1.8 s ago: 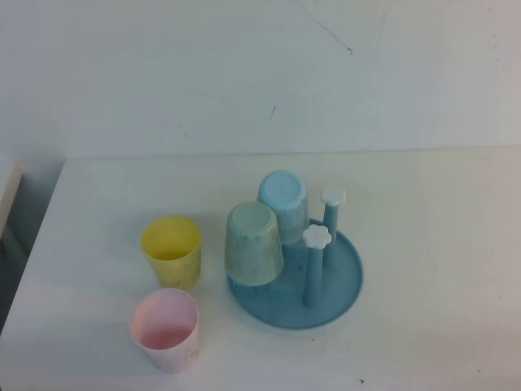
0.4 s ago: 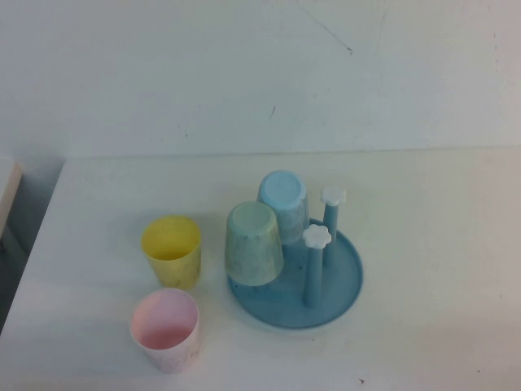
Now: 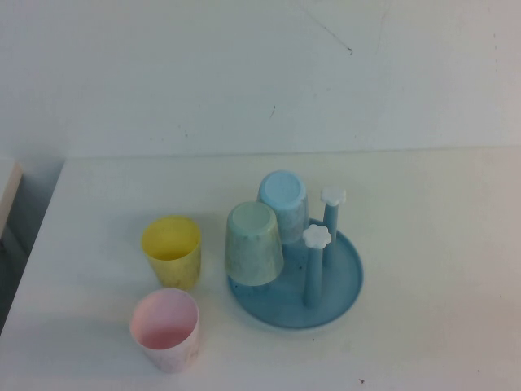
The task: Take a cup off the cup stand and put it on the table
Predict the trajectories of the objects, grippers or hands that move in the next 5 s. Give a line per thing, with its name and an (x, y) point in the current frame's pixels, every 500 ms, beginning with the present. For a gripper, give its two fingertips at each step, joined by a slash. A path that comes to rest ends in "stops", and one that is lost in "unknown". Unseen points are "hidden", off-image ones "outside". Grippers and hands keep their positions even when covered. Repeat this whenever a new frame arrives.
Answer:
green plastic cup: (253, 244) (253, 244) (253, 244) (253, 244) (253, 244) (253, 245) (254, 245) (264, 234) (294, 201) (323, 168) (460, 125)
robot's left gripper: outside outside outside (85, 255)/(85, 255) (218, 236)/(218, 236) (245, 212)/(267, 223) (235, 211)/(282, 233) (238, 220)/(277, 237) (236, 175)/(279, 192) (260, 129)/(308, 142) (452, 102)/(510, 91)

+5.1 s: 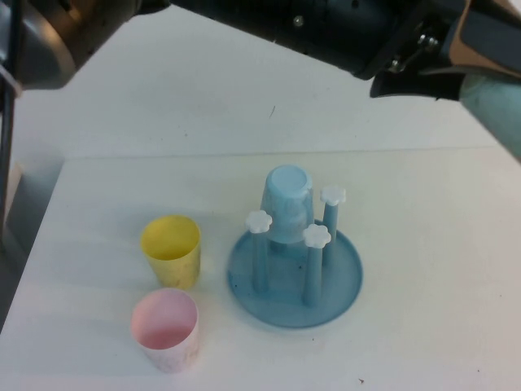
green plastic cup: (506, 112) (519, 96) hidden hidden (506, 184) (443, 235) (429, 260) (427, 264) stops
robot's left gripper: (486, 90)/outside (518, 87)/outside outside outside (333, 56)/(333, 56) (175, 285)/(175, 285) (141, 354)/(141, 354) (165, 288)/(165, 288) (109, 305)/(109, 305) (89, 338)/(89, 338) (86, 339)/(86, 339)
robot's right gripper: outside outside outside outside outside (445, 250)/(446, 249) (423, 274)/(424, 273) (405, 271)/(419, 256) (463, 176)/(463, 175) outside outside

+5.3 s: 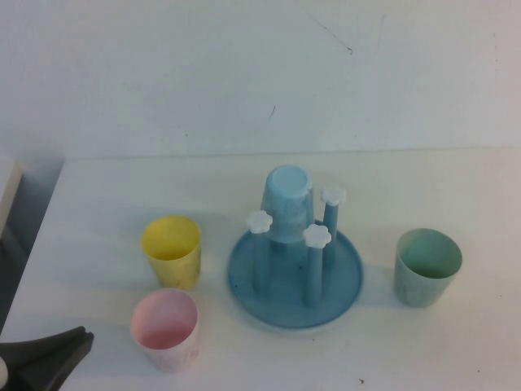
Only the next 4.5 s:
robot's left gripper: (86, 341)/(86, 341) (71, 358)/(71, 358) outside outside stops

